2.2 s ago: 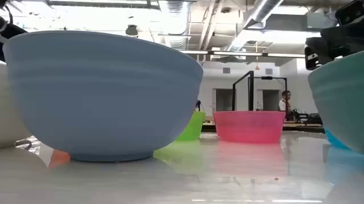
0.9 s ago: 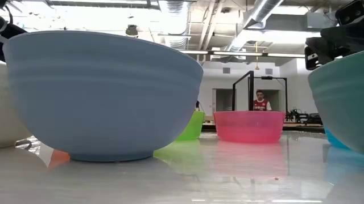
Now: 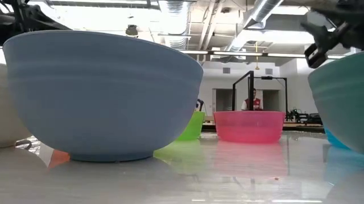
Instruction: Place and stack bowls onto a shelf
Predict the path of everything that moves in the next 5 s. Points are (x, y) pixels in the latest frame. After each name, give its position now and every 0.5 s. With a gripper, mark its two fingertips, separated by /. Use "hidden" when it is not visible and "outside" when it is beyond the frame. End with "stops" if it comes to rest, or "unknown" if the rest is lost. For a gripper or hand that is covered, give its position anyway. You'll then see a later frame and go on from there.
robot's left gripper: (79, 47)/(76, 31) (80, 19)/(77, 2) (81, 6)/outside outside outside outside outside outside outside outside outside
robot's right gripper: (309, 11)/(298, 25) (291, 17)/(286, 29) outside/(294, 4) outside (290, 13)/(295, 25) outside outside outside outside outside outside

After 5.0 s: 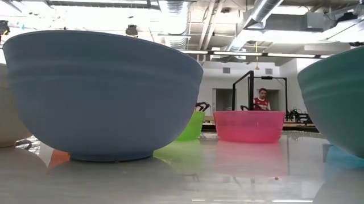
light pink bowl: hidden hidden hidden (216, 76) (218, 95) (222, 100) (223, 102) stops
robot's right gripper: outside (205, 44)/(205, 44) (213, 72)/(213, 73) (217, 78)/(217, 78) (219, 99)/(219, 99) (226, 100)/(226, 100) (227, 100)/(227, 100) (227, 104)/(227, 104) (227, 104)/(227, 105) (224, 95)/(226, 97) (228, 52)/(233, 55)

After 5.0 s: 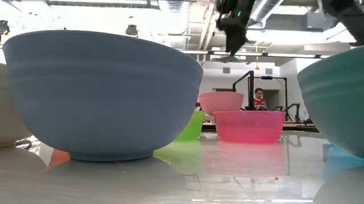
teal bowl: (341, 100) (341, 100) (341, 100) (341, 100) (341, 100) (339, 90) (333, 42) (296, 14) (213, 19) (211, 58) (218, 79)
robot's right gripper: (228, 52)/(233, 55) (235, 20)/(241, 29) (310, 3)/(310, 20) outside outside outside outside (289, 16)/(289, 16) (222, 27)/(222, 27) (215, 65)/(215, 65) (220, 79)/(220, 79)

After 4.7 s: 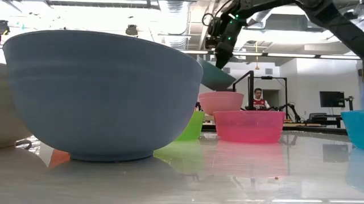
teal bowl: (214, 74) (221, 82) (222, 87) (222, 92) (222, 94) (222, 95) (222, 95) (222, 95) (223, 96) (225, 99) (225, 99)
robot's right gripper: (216, 74)/(216, 75) (221, 80)/(221, 80) (220, 89)/(220, 89) (221, 93)/(221, 93) (220, 91)/(221, 92) (210, 70)/(212, 71) (205, 75)/(205, 75) (207, 83)/(207, 83) (206, 83)/(206, 83) (204, 85)/(205, 85) (202, 60)/(202, 62)

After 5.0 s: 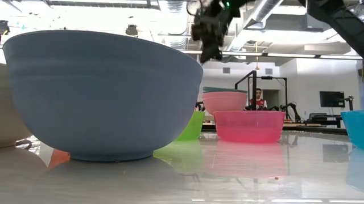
gray-blue bowl: (103, 95) (103, 95) (103, 95) (104, 94) (104, 94) (104, 94) (97, 76) (137, 36) (190, 21) (216, 59) (220, 72)
robot's right gripper: (202, 60)/(202, 62) (182, 33)/(181, 43) (163, 25)/(167, 43) (142, 36)/(150, 56) (132, 43)/(142, 59) (119, 74)/(130, 84) (151, 119)/(156, 121) (174, 55)/(174, 56) (197, 34)/(197, 34) (216, 63)/(216, 63) (211, 72)/(211, 72)

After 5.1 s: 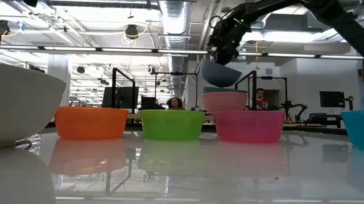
gray-blue bowl: (220, 74) (220, 73) (220, 73) (220, 76) (222, 79) (225, 83) (226, 87) (226, 92) stops
robot's right gripper: (212, 73)/(212, 73) (207, 72)/(207, 72) (207, 74)/(207, 74) (209, 78)/(209, 78) (211, 83)/(211, 83) (213, 85)/(213, 85) (216, 86)/(215, 87) (212, 79)/(211, 81) (206, 67)/(205, 70) (188, 33)/(186, 44) (185, 2)/(183, 22)

